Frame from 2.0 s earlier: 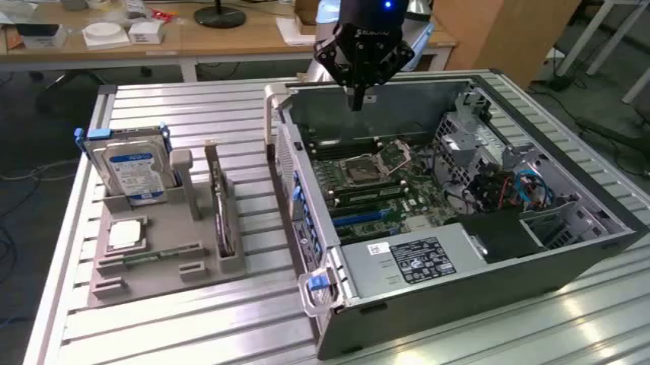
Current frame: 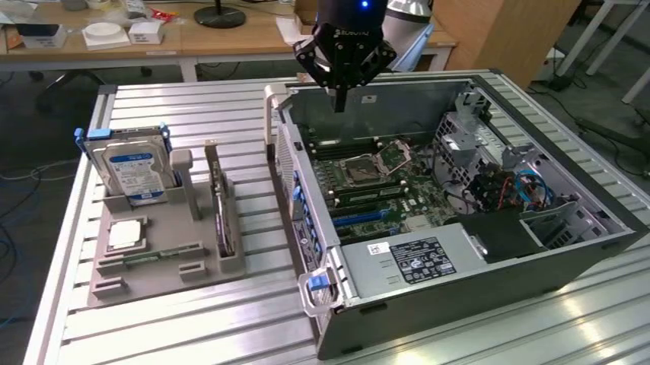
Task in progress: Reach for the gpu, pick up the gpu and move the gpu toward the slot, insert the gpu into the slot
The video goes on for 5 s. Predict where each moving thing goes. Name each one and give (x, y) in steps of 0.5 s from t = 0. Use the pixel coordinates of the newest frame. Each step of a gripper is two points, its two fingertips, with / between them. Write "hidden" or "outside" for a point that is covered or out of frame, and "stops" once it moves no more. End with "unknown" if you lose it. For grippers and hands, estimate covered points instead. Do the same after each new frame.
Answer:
gripper: (336, 110)/(336, 110) (330, 110)/(330, 110) (324, 111)/(324, 111) (319, 111)/(319, 111) (314, 112)/(314, 112) (309, 112)/(309, 112) (304, 113)/(304, 113) (300, 113)/(300, 113) (295, 113)/(295, 113) (291, 114)/(290, 114) (285, 114)/(285, 114)

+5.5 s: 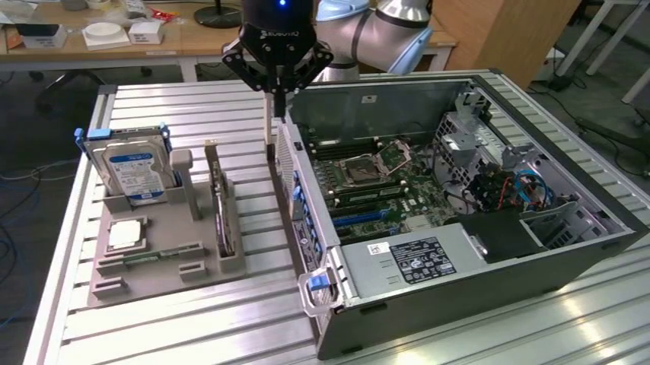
gripper: (278, 115)/(278, 115) (270, 116)/(270, 116) (263, 117)/(263, 117) (255, 117)/(255, 117) (248, 118)/(248, 118) (241, 119)/(241, 119) (234, 119)/(234, 119) (227, 120)/(227, 120) (220, 121)/(220, 121) (212, 121)/(212, 121) (205, 122)/(205, 122)

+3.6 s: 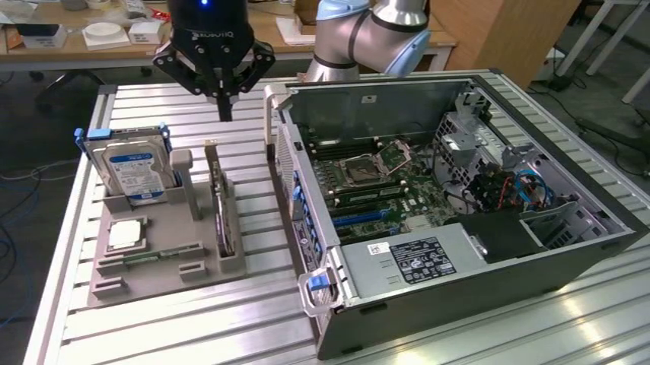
gripper: (225, 120)/(225, 120) (218, 121)/(218, 121) (211, 122)/(211, 122) (204, 122)/(203, 122) (198, 123)/(197, 123) (197, 123)/(197, 123) (197, 123)/(197, 123) (197, 123)/(197, 123) (204, 123)/(191, 123) (212, 121)/(181, 123) (217, 120)/(175, 123)

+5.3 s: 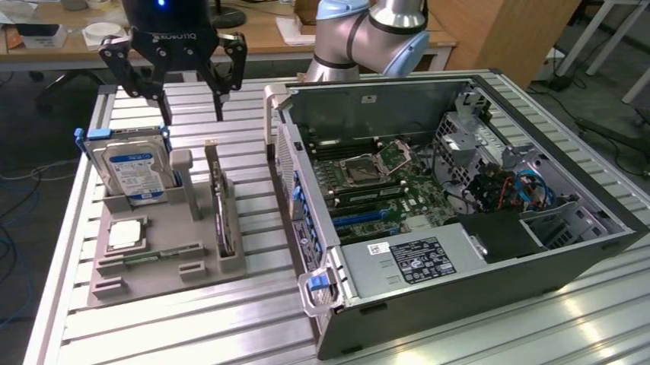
gripper: (218, 120)/(172, 124) (217, 124)/(172, 129) (218, 131)/(173, 136) (219, 138)/(175, 143) (220, 143)/(176, 149) (221, 148)/(178, 154) (222, 153)/(179, 159) (223, 158)/(181, 164) (223, 162)/(182, 168) (224, 166)/(182, 172) (224, 170)/(184, 176)

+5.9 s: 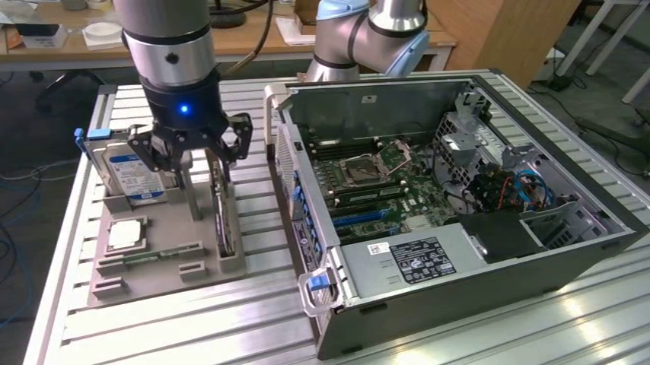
gripper: (226, 179)/(186, 186) (227, 184)/(187, 191) (228, 188)/(189, 195) (232, 190)/(193, 196) (233, 192)/(194, 198) (233, 195)/(195, 201) (234, 199)/(196, 205) (234, 202)/(197, 209) (235, 206)/(198, 212) (236, 209)/(200, 215) (237, 211)/(201, 217)

